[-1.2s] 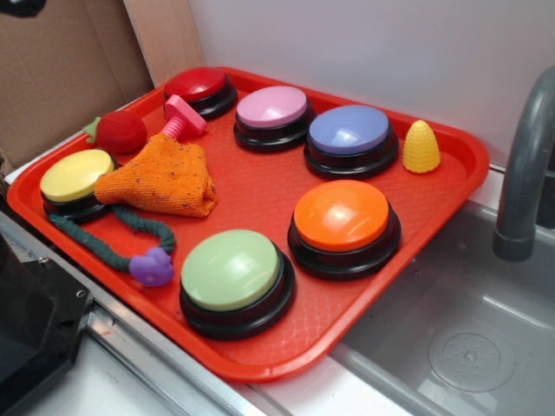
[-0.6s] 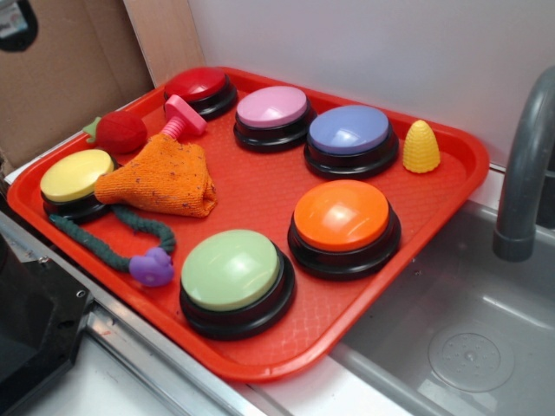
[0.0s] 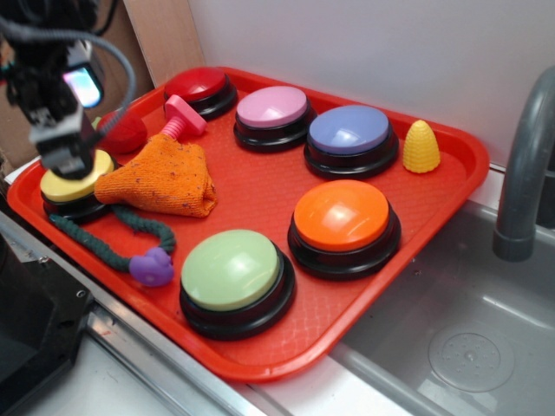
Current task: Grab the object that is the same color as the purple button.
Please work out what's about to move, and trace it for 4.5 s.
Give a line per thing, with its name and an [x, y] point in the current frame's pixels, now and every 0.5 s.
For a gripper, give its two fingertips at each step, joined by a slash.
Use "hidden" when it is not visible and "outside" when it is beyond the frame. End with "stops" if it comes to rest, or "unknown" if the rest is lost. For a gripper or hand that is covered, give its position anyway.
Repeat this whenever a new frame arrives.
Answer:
purple rubber duck: [152, 267] [152, 267] [151, 267] [151, 266] [152, 261] [157, 252] [161, 248] [160, 248] [138, 156] [119, 64]
robot's right gripper: [111, 108]/[100, 162] [156, 185]/[140, 243] [174, 228]/[152, 286] [183, 240]/[162, 297] [179, 238]/[160, 292] [174, 221]/[163, 273] [181, 235]/[173, 261] [179, 239]/[175, 256] [150, 171]/[151, 185] [122, 19]/[135, 26]

